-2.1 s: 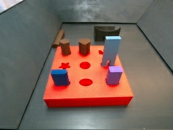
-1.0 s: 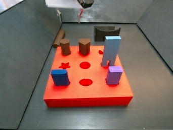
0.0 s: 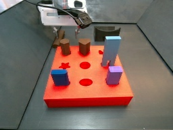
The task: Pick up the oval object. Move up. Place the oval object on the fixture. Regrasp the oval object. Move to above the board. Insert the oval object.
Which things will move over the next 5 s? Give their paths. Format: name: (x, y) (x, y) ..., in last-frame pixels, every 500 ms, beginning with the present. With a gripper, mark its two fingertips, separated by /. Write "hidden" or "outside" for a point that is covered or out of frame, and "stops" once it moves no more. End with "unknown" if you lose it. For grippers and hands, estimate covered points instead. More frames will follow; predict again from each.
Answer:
brown oval peg: (58, 39) (58, 39) (59, 39) (60, 39) (61, 38) (62, 38) (62, 36) (62, 28) (60, 18) (57, 6) (61, 1)
gripper: (76, 38)/(60, 38) (68, 39)/(51, 39) (72, 43)/(55, 43) (73, 45)/(57, 45) (68, 45)/(61, 45) (67, 45)/(59, 45) (66, 42)/(59, 42) (66, 34)/(58, 34) (65, 24)/(56, 24) (63, 12)/(54, 12) (66, 5)/(57, 5)

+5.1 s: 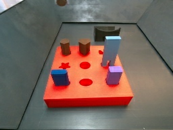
brown oval peg: (62, 1) (71, 0) (81, 0) (87, 1) (94, 2) (100, 5) (105, 8) (107, 14) (107, 25) (106, 29) (106, 29)
gripper: (68, 4)/(59, 4) (78, 2)/(68, 3) (87, 1)/(77, 2) (95, 4)/(85, 5) (101, 5)/(92, 6) (108, 5)/(99, 5) (114, 5)/(105, 5) (114, 14)/(105, 14) (113, 26)/(105, 26) (119, 23)/(101, 23) (122, 8)/(102, 7)

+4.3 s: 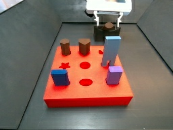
gripper: (118, 28)/(100, 27) (121, 14)/(102, 14) (121, 5)/(101, 4) (109, 4)/(89, 3) (97, 8)/(77, 7) (93, 28)/(76, 24) (92, 31)/(78, 23) (90, 32)/(81, 20) (89, 32)/(84, 17) (86, 32)/(86, 14) (84, 31)/(86, 14)

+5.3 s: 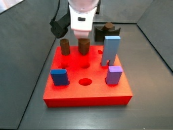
brown oval peg: (106, 29) (106, 29) hidden hidden hidden (108, 29) (107, 24) (105, 13) (102, 2) hidden hidden
gripper: (84, 31)/(86, 13) (87, 31)/(88, 13) (93, 31)/(94, 13) (99, 31)/(100, 14) (102, 31)/(103, 13) (106, 32)/(107, 14) (108, 25)/(109, 17) (107, 14)/(108, 5) outside outside outside

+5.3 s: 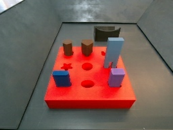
brown oval peg: hidden (71, 0) (68, 1) (72, 2) (78, 3) (78, 5) (73, 9) (75, 16) (77, 24) (78, 34) (79, 40)
gripper: outside outside outside outside outside outside outside outside outside (90, 24)/(75, 18) (88, 31)/(78, 23)

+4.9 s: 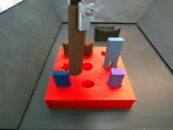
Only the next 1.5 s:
brown oval peg: (77, 40) (85, 47) (90, 55) (90, 58)
gripper: (87, 30)/(76, 23) (97, 39)/(89, 30) (96, 49)/(93, 38) (96, 56)/(95, 46)

